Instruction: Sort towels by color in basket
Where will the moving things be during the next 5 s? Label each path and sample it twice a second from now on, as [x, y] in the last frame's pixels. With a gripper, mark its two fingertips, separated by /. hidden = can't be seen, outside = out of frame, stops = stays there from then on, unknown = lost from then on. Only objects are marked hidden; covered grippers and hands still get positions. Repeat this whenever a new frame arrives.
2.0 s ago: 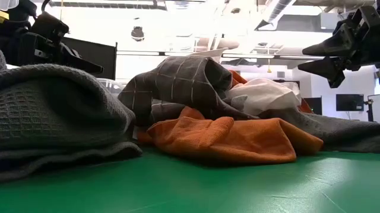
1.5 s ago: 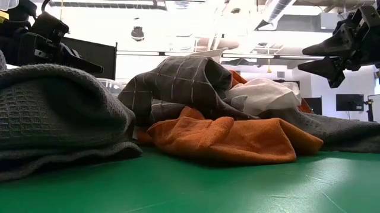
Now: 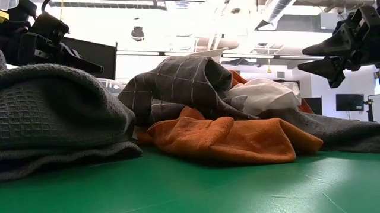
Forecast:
white cloth: [193, 74] [193, 74] [193, 74] [193, 74] [193, 74] [193, 74] [193, 74] [192, 71] [187, 57] [177, 39] [175, 32]
orange towel with tag: [252, 93] [252, 93] [252, 93] [252, 93] [252, 93] [252, 93] [252, 93] [251, 92] [246, 78] [245, 53] [243, 45]
robot's left gripper: [101, 74]/[100, 74] [101, 74]/[100, 74] [103, 67]/[102, 66] [103, 65]/[102, 64] [103, 28]/[103, 27] [107, 33]/[107, 31] [118, 34]/[119, 30] [121, 41]/[121, 38] [127, 28]/[125, 24] [131, 25]/[128, 19] [145, 5]/outside
robot's right gripper: [301, 54]/[297, 68] [300, 56]/[296, 68] [296, 53]/[295, 68] [295, 58]/[295, 72] [276, 45]/[277, 55] [227, 44]/[230, 48] [207, 45]/[207, 48] [206, 76]/[206, 69] [192, 26]/[192, 25] outside outside

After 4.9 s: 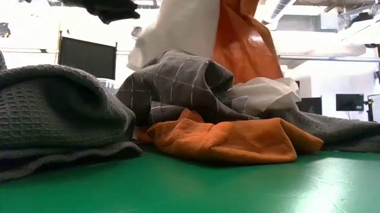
white cloth: [177, 32] [174, 32] [180, 35] [182, 35] [161, 34] [125, 39] [115, 38] [113, 34] [109, 41] [100, 50] [83, 51]
orange towel with tag: [245, 45] [237, 45] [234, 46] [234, 46] [219, 48] [194, 46] [196, 55] [205, 67] [207, 70] stops
robot's left gripper: [142, 12]/[140, 4] [164, 6]/outside [181, 26]/[184, 16] [186, 13]/[186, 12] outside outside outside outside outside [111, 6]/[111, 6] outside
robot's right gripper: outside outside outside outside outside [234, 13]/[239, 15] [223, 54]/[229, 53] [217, 54]/[224, 55] [217, 53]/[224, 54] [227, 53]/[233, 53] [224, 53]/[231, 54]

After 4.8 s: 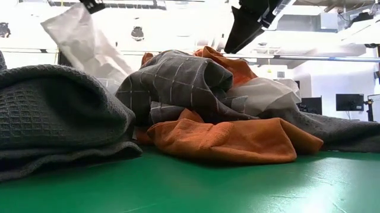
white cloth: [90, 54] [72, 45] [104, 54] [113, 52] [112, 60] [108, 72] [104, 80] [104, 85] [106, 90] stops
robot's left gripper: [89, 5]/[89, 5] outside [121, 13]/[121, 13] [129, 8]/[129, 8] [126, 17]/[126, 17] [109, 50]/[109, 50] [106, 58]/[106, 58] [116, 80]/[116, 80] [106, 98]/[106, 98] [111, 94]/[111, 94] [108, 94]/[106, 96]
robot's right gripper: [225, 53]/[231, 53] [222, 53]/[229, 54] [223, 53]/[229, 53] [224, 50]/[230, 51] [225, 48]/[231, 49] [227, 44]/[232, 46] [226, 44]/[232, 46] [225, 45]/[231, 46] [227, 43]/[231, 44] [220, 40]/[225, 41] [220, 40]/[225, 41]

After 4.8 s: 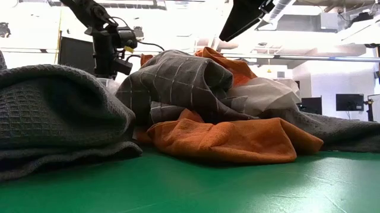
white cloth: [107, 93] [107, 92] [109, 86] [107, 88] stops
orange towel with tag: [207, 70] [207, 70] [207, 70] [207, 70] [207, 70] [207, 70] [207, 70] [207, 70] [207, 70] [166, 33] [108, 8]
robot's left gripper: [108, 95]/[108, 95] [112, 80]/[108, 87] [128, 57]/[126, 64] [113, 70]/[110, 70] [131, 65]/[131, 65] [156, 47]/[151, 40] [167, 45]/[159, 39] [197, 67]/[192, 68] [195, 73]/[194, 73] outside outside
robot's right gripper: [220, 40]/[225, 41] [220, 40]/[225, 42] [227, 50]/[231, 49] [231, 46]/[235, 46] [231, 43]/[234, 42] [237, 53]/[239, 50] [257, 63]/[260, 62] [242, 29]/[247, 34] [249, 18]/[254, 24] [259, 20]/[264, 22] [256, 28]/[262, 30]

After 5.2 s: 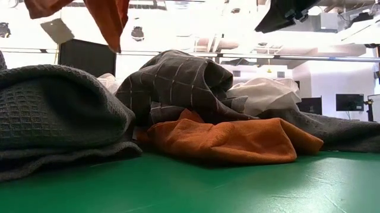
orange towel with tag: [86, 5] [53, 21] [34, 31] [28, 24] [28, 24] [28, 23] [28, 21] [30, 20] [28, 15] [27, 13] [25, 10]
robot's right gripper: [255, 32]/[261, 33] [254, 40]/[261, 41] [253, 43]/[261, 43] [248, 38]/[256, 40] [234, 34]/[244, 40] [227, 28]/[236, 36] [226, 26]/[235, 35] [226, 25]/[236, 34] [227, 23]/[236, 32] [227, 20]/[236, 29] [228, 18]/[236, 29]

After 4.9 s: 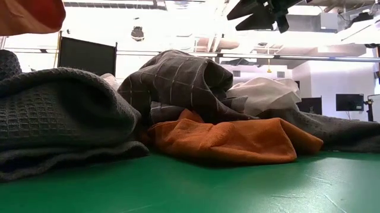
orange towel with tag: [27, 11] [14, 5] [4, 5] [2, 7] [3, 7] [3, 7] [3, 7] [3, 7] [3, 7] hidden hidden
gray checked towel: [179, 88] [179, 88] [179, 88] [179, 88] [179, 88] [179, 87] [179, 87] [179, 86] [134, 47] [88, 40] [50, 37]
robot's left gripper: outside outside outside outside [108, 16]/[99, 9] [141, 64]/[132, 59] [157, 88]/[145, 87] [149, 56]/[149, 56] outside outside outside
robot's right gripper: [228, 18]/[236, 29] [225, 26]/[234, 35] [223, 23]/[232, 33] [223, 24]/[232, 33] [221, 22]/[230, 32] [223, 16]/[231, 26] [227, 9]/[235, 20] [227, 9]/[235, 20] [227, 10]/[234, 20] [225, 10]/[233, 20] [224, 18]/[233, 28]

